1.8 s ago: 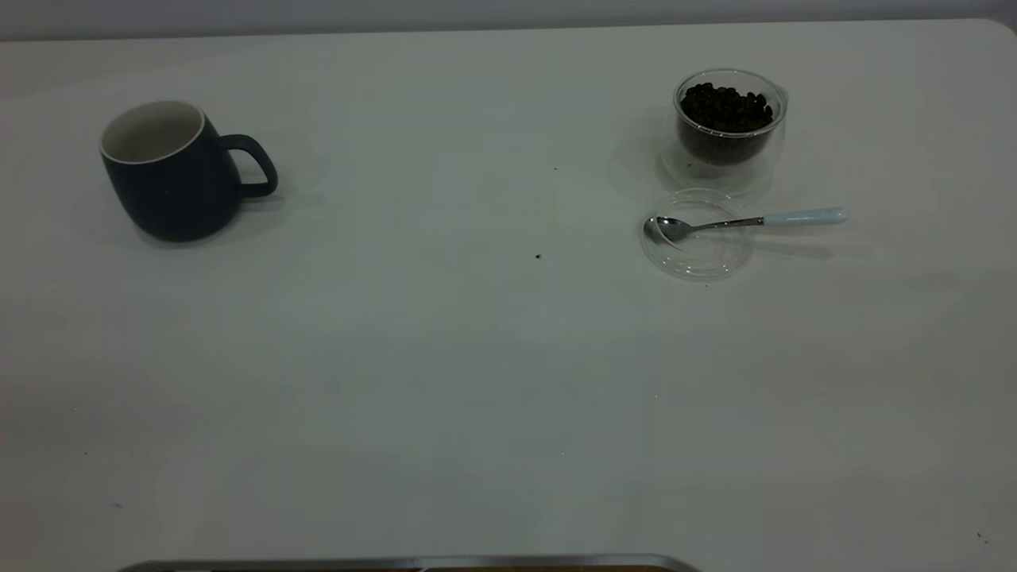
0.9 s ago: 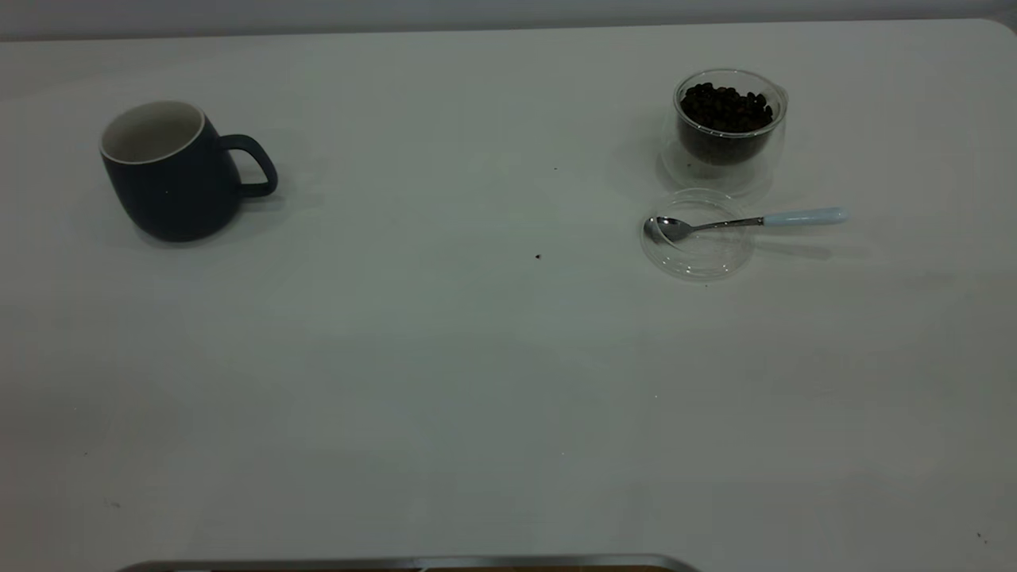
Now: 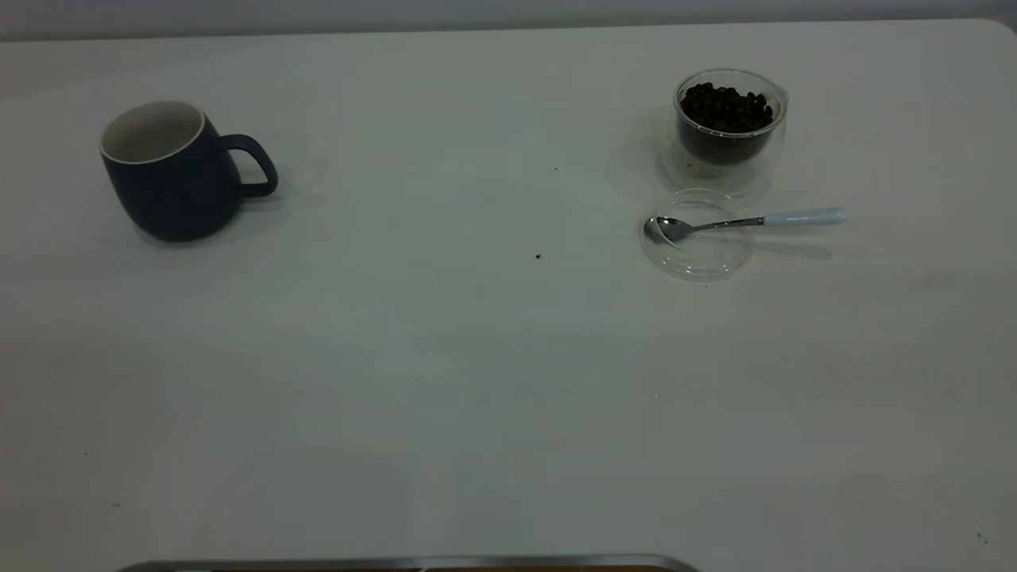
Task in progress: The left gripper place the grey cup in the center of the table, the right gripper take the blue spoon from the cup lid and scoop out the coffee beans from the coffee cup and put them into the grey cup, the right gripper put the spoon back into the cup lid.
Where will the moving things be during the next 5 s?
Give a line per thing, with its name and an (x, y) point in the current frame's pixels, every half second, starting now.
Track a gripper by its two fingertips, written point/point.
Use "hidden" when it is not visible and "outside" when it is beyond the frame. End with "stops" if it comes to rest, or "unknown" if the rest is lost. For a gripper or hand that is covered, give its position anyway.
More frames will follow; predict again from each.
dark grey mug: (181, 170) (181, 170) (181, 170) (181, 170) (181, 170) (207, 166) (300, 162) (407, 166) (464, 172) stops
robot's left gripper: outside outside outside outside (25, 47)/(24, 106) (85, 93)/(74, 146) (214, 91)/(203, 145) (375, 106)/(364, 162) outside/(334, 52) outside outside

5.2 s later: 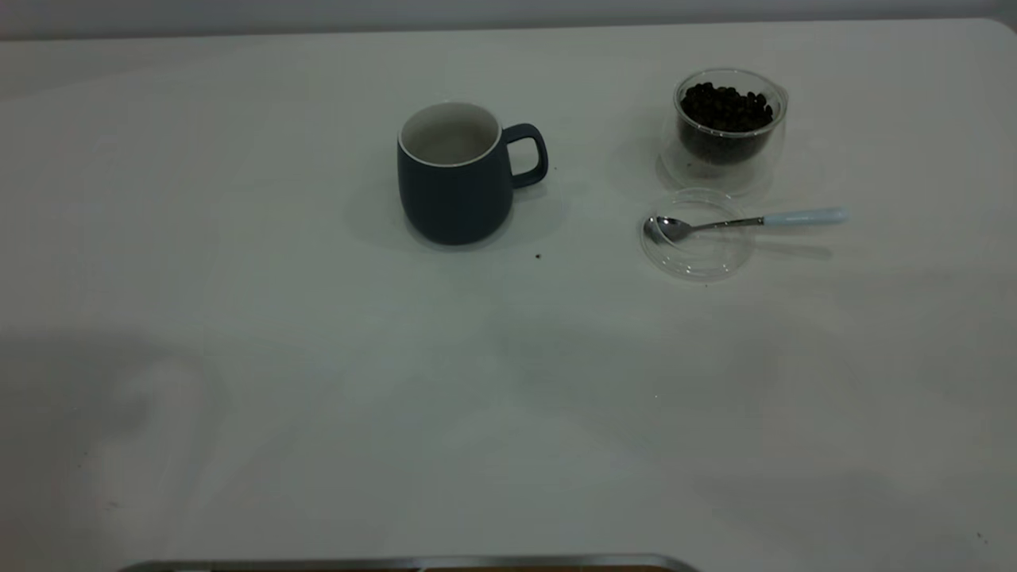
robot's right gripper: outside outside outside outside outside outside outside outside outside outside (910, 81)/(993, 106)

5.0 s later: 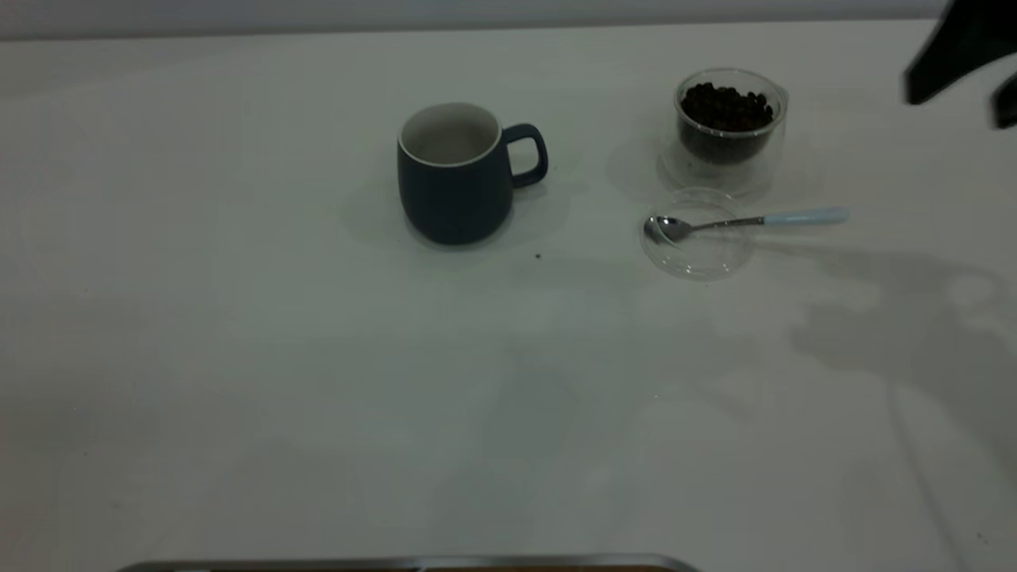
blue-handled spoon: (744, 224) (744, 224) (744, 224) (744, 224) (744, 222) (742, 221) (735, 219) (727, 218) (724, 213) (727, 201) (751, 144)
clear round cup lid: (698, 234) (698, 234) (698, 234) (698, 234) (698, 234) (696, 233) (689, 233) (681, 232) (673, 232) (665, 233) (661, 234)
robot's right gripper: (910, 81)/(993, 106) (896, 36)/(940, 92) (834, 142)/(868, 197) (814, 188)/(846, 235) (780, 191)/(809, 234) (778, 208)/(809, 246) (788, 186)/(817, 215) (764, 206)/(791, 237) (757, 193)/(776, 216) (766, 203)/(770, 208) (821, 128)/(826, 134)

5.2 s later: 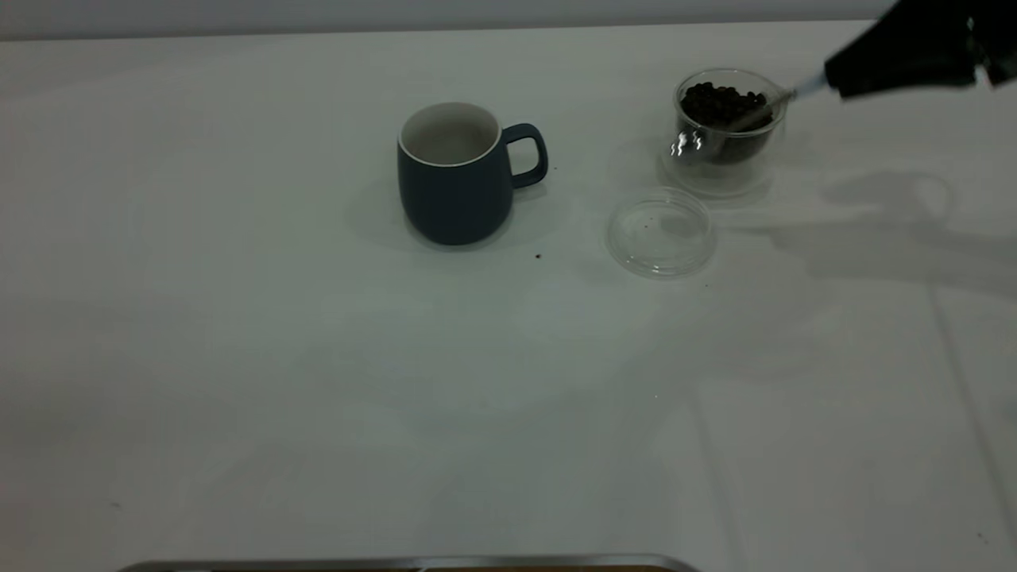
blue-handled spoon: (768, 106) (788, 51) (793, 65) (794, 80) (797, 83) (799, 73) (763, 61) (669, 67) (574, 72) (549, 79) (536, 86)
small portion of coffee beans: (723, 110) (723, 110) (723, 110) (721, 109) (716, 104) (715, 87) (683, 70) (588, 78) (492, 86) hidden hidden
robot's right gripper: (835, 74)/(840, 80) (832, 24)/(840, 29) (835, 41)/(843, 45) (819, 72)/(827, 78) (837, 73)/(842, 81) (849, 64)/(852, 74) (860, 40)/(861, 51) (792, 31)/(793, 43) (641, 54)/(644, 66) (587, 89)/(592, 99) (578, 80)/(583, 82)

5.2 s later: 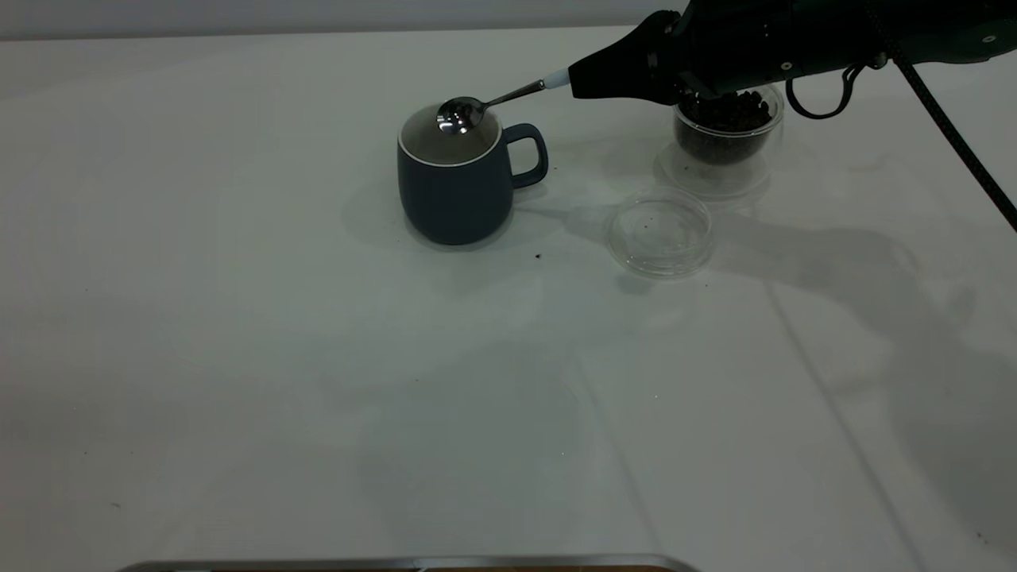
blue-handled spoon: (531, 89) (607, 112) (683, 135) (760, 158) (744, 179) (724, 199) (712, 213) (708, 223) stops
robot's right gripper: (578, 81)/(583, 80) (630, 30)/(636, 38) (778, 140)/(783, 151) (812, 148)/(819, 158) (781, 189)/(787, 198) (757, 200)/(762, 208) (750, 188)/(773, 226) (756, 212)/(798, 269) (848, 174)/(916, 220) outside outside

